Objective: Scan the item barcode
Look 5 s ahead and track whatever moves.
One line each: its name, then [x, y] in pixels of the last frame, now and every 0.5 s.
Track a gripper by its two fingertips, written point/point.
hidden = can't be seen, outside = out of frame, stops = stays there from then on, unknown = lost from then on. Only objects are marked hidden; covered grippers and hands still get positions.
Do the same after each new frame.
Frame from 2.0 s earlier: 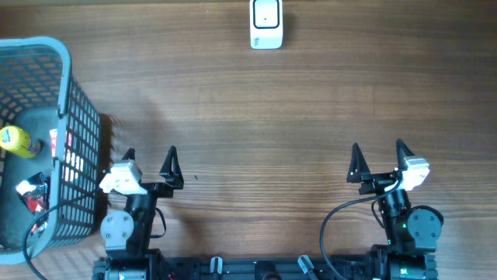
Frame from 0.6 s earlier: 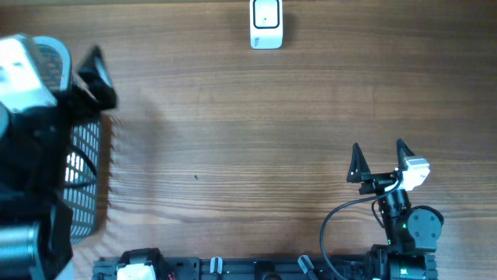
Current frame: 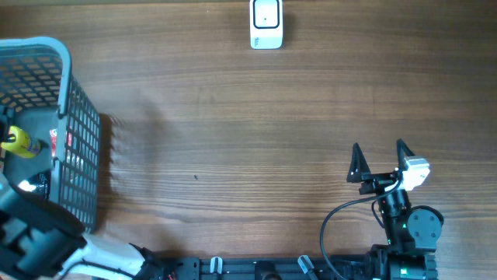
yellow bottle: [19, 142] [21, 145] [21, 145] [20, 146] hidden [32, 104] [189, 93] [283, 86] stops
robot's left gripper: outside/[5, 120] outside/[11, 127] [14, 151]/[25, 129] [7, 156]/[20, 131] [4, 153]/[13, 136] outside [212, 85]/[232, 78] [209, 93]/[229, 88] [160, 54]/[203, 41] outside [26, 138]/[60, 114]

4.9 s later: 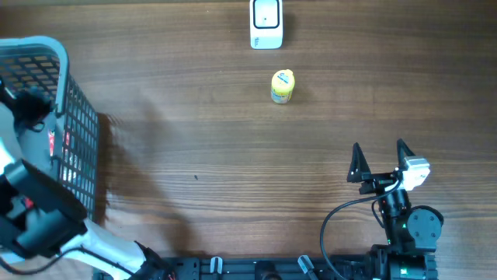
small red and white packet: [59, 142] [59, 142] [58, 142] [93, 75] [222, 90] [242, 125] stops
round tin can: [71, 166] [71, 166] [71, 166] [71, 166] [71, 166] [71, 166] [71, 167] [70, 169] [68, 170] [66, 161] [54, 141]
robot's left gripper: [16, 136]/[48, 108] [49, 145]/[75, 129] [57, 143]/[68, 135] outside/[15, 39] [230, 91]/[240, 90] [236, 115]/[254, 117] outside [25, 187]/[29, 144] [60, 196]/[61, 157] [78, 179]/[82, 150] [46, 151]/[49, 119]

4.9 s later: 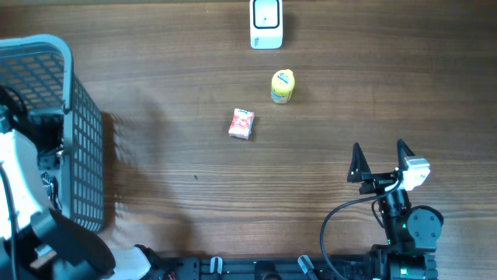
round tin can: [56, 145] [47, 125] [40, 61] [226, 93] [230, 96] [234, 99] [234, 99] [233, 100] [221, 101] [211, 99] [204, 97]
robot's left gripper: [59, 160]/[62, 130] [36, 140]/[37, 106] [23, 70]/[15, 36] [89, 46]/[86, 16] [158, 51]/[170, 27] [192, 75]/[227, 69] [215, 80]/[249, 90] [222, 90]/[251, 99] [215, 97]/[238, 100] [195, 98]/[219, 98] [186, 92]/[220, 102]

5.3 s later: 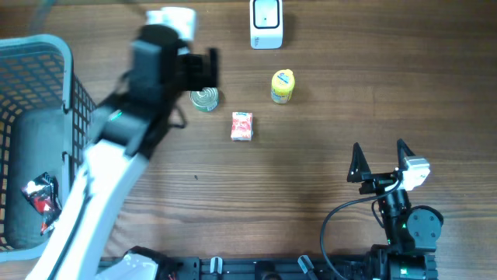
black and red pouch: [43, 201] [43, 201] [43, 201] [43, 201] [43, 201] [43, 201] [44, 201] [48, 195] [53, 184] stops
robot's left gripper: [167, 48]/[214, 52] outside outside outside outside [23, 204]/[37, 164] [28, 219]/[44, 181] [44, 204]/[51, 186] [48, 185]/[53, 163] [19, 171]/[56, 146] [46, 190]/[86, 177]

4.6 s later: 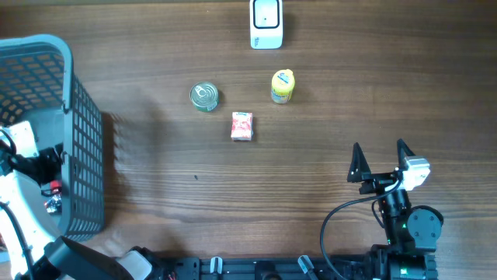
black and red pouch: [56, 185] [56, 185] [56, 183] [53, 168] [31, 127] [49, 74] [164, 33] [232, 21] [233, 13] [222, 10] [226, 11]
robot's left gripper: [26, 175]/[68, 158] [42, 196]/[84, 184] [53, 193]/[71, 188] [51, 179]/[51, 179] [47, 134]/[47, 134] [7, 82]/[7, 82] [210, 45]/[210, 45] [237, 32]/[237, 32] [232, 20]/[232, 20] [223, 14]/[223, 14] [230, 14]/[230, 14]

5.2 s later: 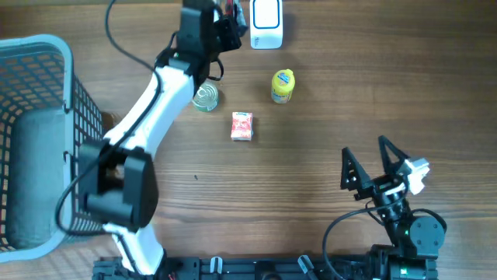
black and red pouch: [235, 12] [247, 8] hidden hidden hidden hidden hidden [338, 86] [344, 101] [354, 127] [362, 147]
robot's left gripper: [232, 22]/[232, 22] outside [253, 30]/[253, 30] [242, 32]/[242, 32] [239, 33]/[239, 33] [231, 26]/[231, 26] [249, 19]/[249, 19] [320, 69]/[321, 69] [352, 126]/[352, 126] [353, 73]/[383, 106] [220, 14]/[266, 44]
robot's right gripper: [345, 148]/[379, 137] [333, 156]/[361, 147] [332, 156]/[359, 155] [331, 158]/[358, 157] [334, 156]/[360, 158] [338, 152]/[360, 160] [352, 126]/[376, 125] [414, 142]/[454, 158] [408, 138]/[439, 170] [406, 146]/[426, 185] [348, 125]/[359, 151]

